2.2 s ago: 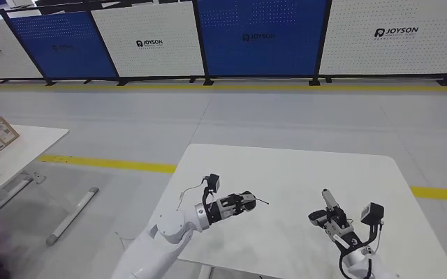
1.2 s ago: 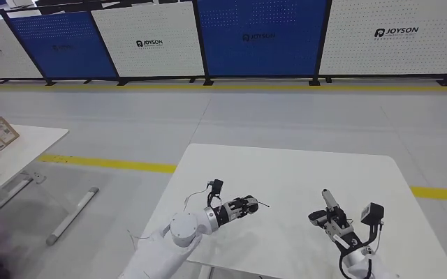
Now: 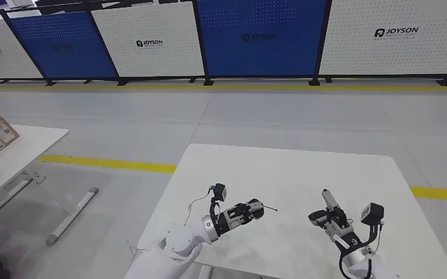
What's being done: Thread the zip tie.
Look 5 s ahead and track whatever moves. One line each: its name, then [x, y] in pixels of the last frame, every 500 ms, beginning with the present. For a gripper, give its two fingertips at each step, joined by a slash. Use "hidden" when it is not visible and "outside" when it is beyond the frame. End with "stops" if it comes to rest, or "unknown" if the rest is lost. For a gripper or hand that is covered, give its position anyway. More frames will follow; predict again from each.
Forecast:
robot's right gripper: [325, 190]/[313, 212] [325, 190]/[313, 212] [335, 186]/[341, 209] [333, 184]/[345, 208] [338, 198]/[381, 212] [331, 211]/[376, 217] [337, 223]/[386, 223] [336, 223]/[384, 218] [328, 226]/[369, 214] [332, 224]/[377, 214] [337, 225]/[381, 217]

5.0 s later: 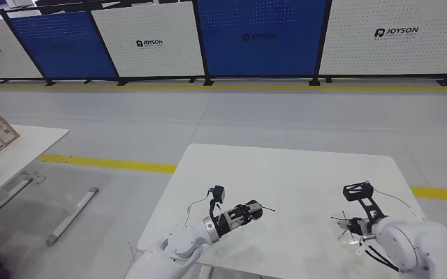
robot's right gripper: [337, 225]/[381, 217] [341, 225]/[365, 220] [340, 226]/[359, 222] [342, 227]/[357, 223] [343, 226]/[355, 224] [345, 227]/[355, 225] [344, 227]/[355, 225] [341, 227]/[356, 224] [341, 227]/[376, 222] [336, 228]/[384, 221] [340, 225]/[380, 212]

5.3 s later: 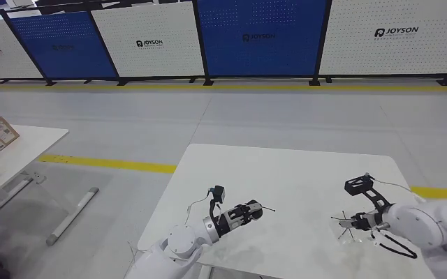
black zip tie: [348, 226] [348, 226] [348, 226] [348, 226] [348, 226] [348, 224] [351, 223] [340, 220] [329, 217] [324, 213] [319, 209]
robot's right gripper: [340, 225]/[379, 212] [342, 226]/[368, 216] [345, 227]/[357, 222] [345, 228]/[356, 224] [344, 228]/[352, 225] [347, 225]/[347, 225] [348, 223]/[348, 223] [344, 219]/[344, 219] [324, 214]/[325, 214] [323, 215]/[324, 214] [316, 206]/[316, 206]

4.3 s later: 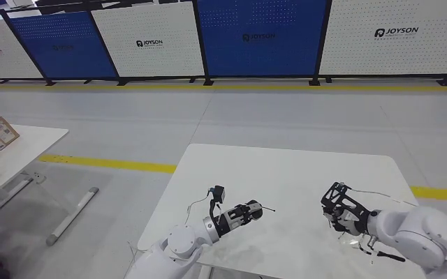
black zip tie: [260, 206] [260, 206] [266, 214] [267, 218] [267, 218] [268, 206] stops
black zip tie: [327, 216] [319, 209] [319, 209] [319, 206] [318, 193] [318, 193] [312, 195] [312, 195] [311, 195] [309, 196] [305, 197]
robot's left gripper: [262, 204]/[262, 203] [262, 204]/[262, 203] [262, 204]/[262, 203] [270, 214]/[270, 214] [270, 214]/[270, 214] [271, 202]/[271, 202] [271, 202]/[271, 202] [271, 202]/[271, 202] [272, 202]/[272, 202] [273, 202]/[273, 202] [271, 197]/[272, 197]
robot's right gripper: [324, 215]/[324, 214] [315, 206]/[316, 206] [316, 206]/[316, 206] [316, 206]/[316, 206] [316, 190]/[316, 190] [316, 189]/[316, 189] [309, 193]/[309, 192] [309, 192]/[309, 192] [309, 191]/[309, 191] [303, 194]/[303, 194] [297, 196]/[298, 196]

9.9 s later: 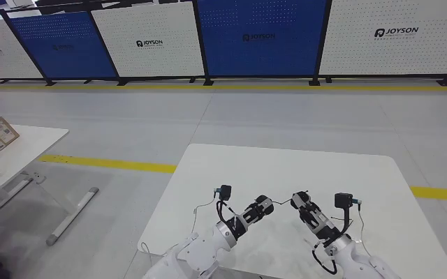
robot's left gripper: [272, 198]/[272, 198] [273, 196]/[273, 196] [273, 198]/[274, 197] [272, 201]/[277, 199] [277, 204]/[281, 202] [278, 201]/[278, 201] [281, 202]/[281, 202] [279, 201]/[279, 201] [278, 201]/[279, 201] [280, 201]/[280, 201] [274, 203]/[283, 200]

